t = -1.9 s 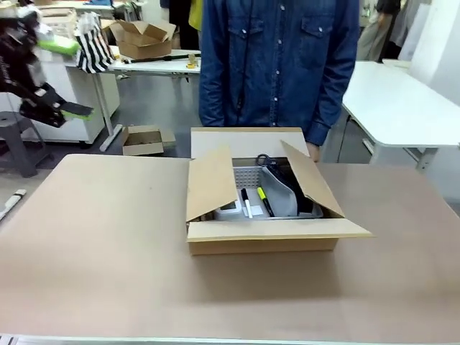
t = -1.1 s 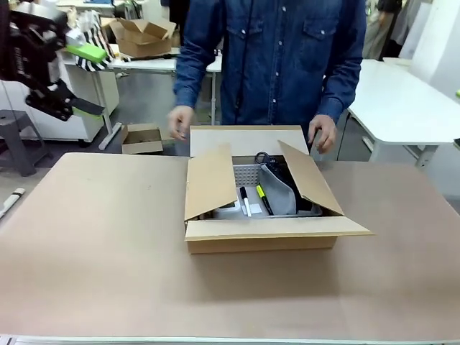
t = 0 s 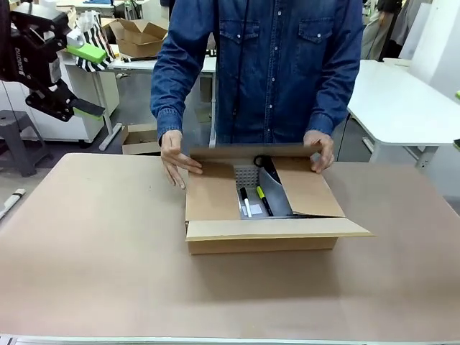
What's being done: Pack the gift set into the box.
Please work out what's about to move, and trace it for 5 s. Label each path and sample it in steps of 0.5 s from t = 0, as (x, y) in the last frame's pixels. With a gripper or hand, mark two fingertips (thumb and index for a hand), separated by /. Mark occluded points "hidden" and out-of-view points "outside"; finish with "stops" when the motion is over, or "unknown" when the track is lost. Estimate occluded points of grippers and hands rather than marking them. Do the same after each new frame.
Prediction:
brown cardboard box: (262, 203) (262, 206) (262, 206) (260, 206) (254, 208) (251, 209) stops
hand on the left: (196, 155)/(201, 172) (181, 182)/(179, 217) (200, 195)/(195, 228) (219, 200)/(210, 228) (212, 178)/(188, 194) (220, 162)/(192, 170) (226, 159)/(200, 166) stops
hand on the right: (305, 147)/(313, 170) (282, 153)/(298, 167) (278, 156)/(295, 167) (279, 158)/(295, 170) (287, 183)/(304, 196) (287, 190)/(297, 204) (284, 177)/(290, 191) (282, 168)/(291, 179) (280, 158)/(292, 166) stops

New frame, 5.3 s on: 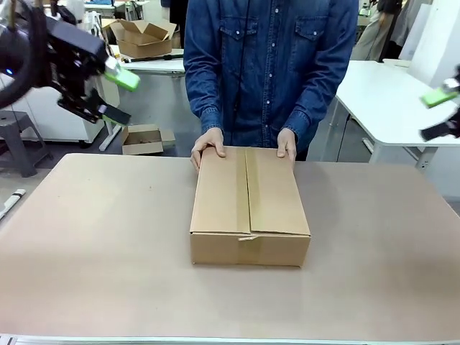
hand on the left: (224, 156)/(200, 167) (224, 155)/(200, 167) (223, 156)/(200, 167) (223, 156)/(200, 167) (223, 156)/(200, 167) (223, 156)/(200, 167) (223, 155)/(200, 167) (223, 155)/(200, 167) (234, 154)/(213, 164) (262, 151)/(247, 159) (291, 147)/(281, 153)
hand on the right: (280, 157)/(293, 163) (281, 157)/(293, 163) (280, 157)/(293, 163) (280, 156)/(293, 163) (281, 156)/(293, 163) (282, 157)/(293, 163) (281, 156)/(293, 163) (281, 156)/(293, 163) (290, 145)/(302, 150) (313, 114)/(322, 117) (335, 84)/(343, 83)
robot's left gripper: (141, 90)/(134, 120) (194, 120)/(175, 115) (219, 150)/(205, 135) (228, 170)/(225, 149) (216, 200)/(226, 174) (225, 220)/(231, 190) (222, 227)/(227, 199) (225, 230)/(228, 204) stops
robot's right gripper: (417, 136)/(417, 104) (316, 130)/(322, 127) (293, 141)/(284, 149) (287, 145)/(284, 157) (272, 172)/(279, 196) (268, 173)/(271, 199) (271, 182)/(273, 205) (268, 190)/(271, 213) stops

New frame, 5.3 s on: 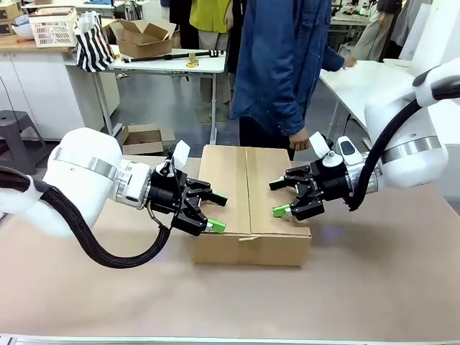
roll of brown packing tape: hidden (343, 63) (336, 70) (300, 80) (270, 90) (260, 96) (257, 106) (258, 118) (259, 130) (257, 129) (254, 124)
hand on the left: (308, 145)/(302, 149) (321, 128)/(315, 134) (339, 79)/(335, 85) (302, 78)/(298, 95) (264, 74)/(262, 96) (247, 44)/(249, 56) (244, 80)/(244, 91) (251, 159)/(244, 175) (257, 239)/(244, 259) (257, 205)/(244, 221) (255, 143)/(244, 151)
hand on the right: (349, 66)/(356, 63) (340, 64)/(351, 65) (341, 56)/(344, 64) (296, 66)/(302, 77) (262, 76)/(271, 89) (261, 76)/(265, 95) (260, 89)/(264, 106) (257, 110)/(265, 122) (255, 131)/(266, 138) (254, 129)/(265, 136) (254, 122)/(263, 130)

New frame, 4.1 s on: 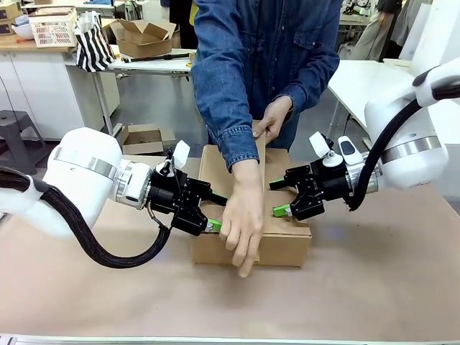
roll of brown packing tape: (259, 132) (256, 128) (254, 124) (248, 126) (248, 137) (273, 141) (281, 152) (290, 159) (307, 155) (304, 159) (300, 162)
hand on the left: (258, 255)/(244, 276) (257, 193)/(244, 207) (255, 131)/(244, 137) (245, 137)/(238, 144) (247, 145)/(236, 147) (231, 152)/(224, 160) outside outside outside outside outside
hand on the right: (254, 135)/(266, 141) (254, 128)/(264, 135) (254, 121)/(263, 129) (246, 129)/(255, 134) (248, 143)/(254, 146) (272, 143)/(277, 149) (275, 149)/(283, 156) (285, 156)/(293, 160) (295, 155)/(305, 158) (294, 157)/(303, 160) (292, 158)/(302, 161)
robot's left gripper: (226, 229)/(229, 203) (226, 229)/(229, 203) (226, 229)/(229, 203) (226, 229)/(229, 203) (226, 229)/(229, 203) (226, 229)/(229, 203) (226, 229)/(229, 203) (226, 229)/(229, 203) (226, 229)/(229, 203) (229, 220)/(234, 196) (187, 151)/(200, 164)
robot's right gripper: (269, 190)/(272, 212) (269, 190)/(272, 212) (269, 190)/(272, 212) (269, 190)/(272, 212) (269, 190)/(272, 212) (269, 190)/(272, 212) (269, 190)/(272, 212) (269, 190)/(272, 212) (269, 190)/(272, 212) (274, 182)/(277, 205) (318, 165)/(326, 158)

